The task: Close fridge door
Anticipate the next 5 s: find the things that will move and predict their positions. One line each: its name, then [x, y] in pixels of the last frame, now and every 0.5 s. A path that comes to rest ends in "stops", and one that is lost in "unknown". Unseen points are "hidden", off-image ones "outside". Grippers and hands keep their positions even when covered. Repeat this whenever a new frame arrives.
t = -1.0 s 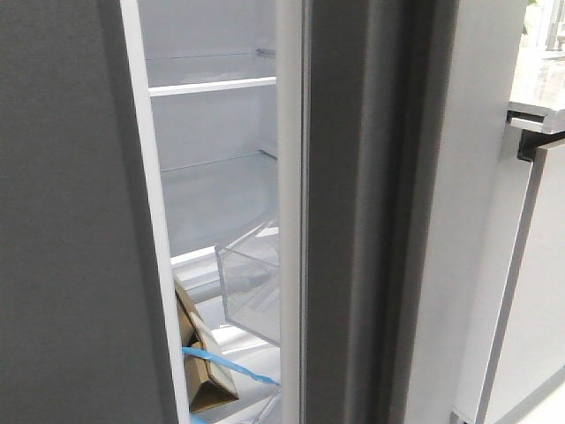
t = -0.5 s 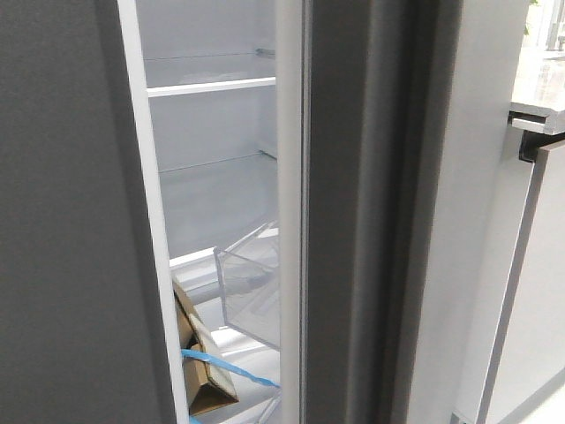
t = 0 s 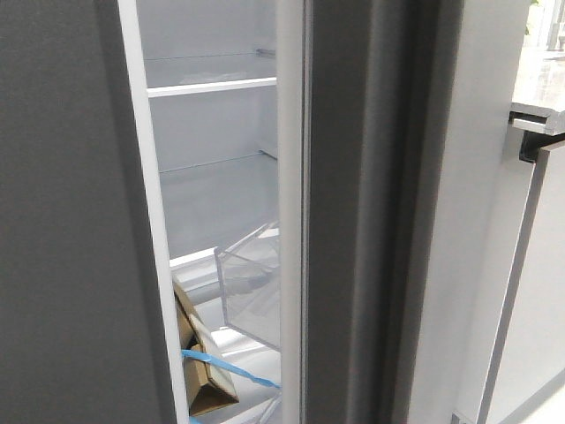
gray fridge door: [385, 208] [385, 208] [385, 208] [385, 208] [385, 208] [361, 206] [336, 203] [322, 203] [318, 203] stops

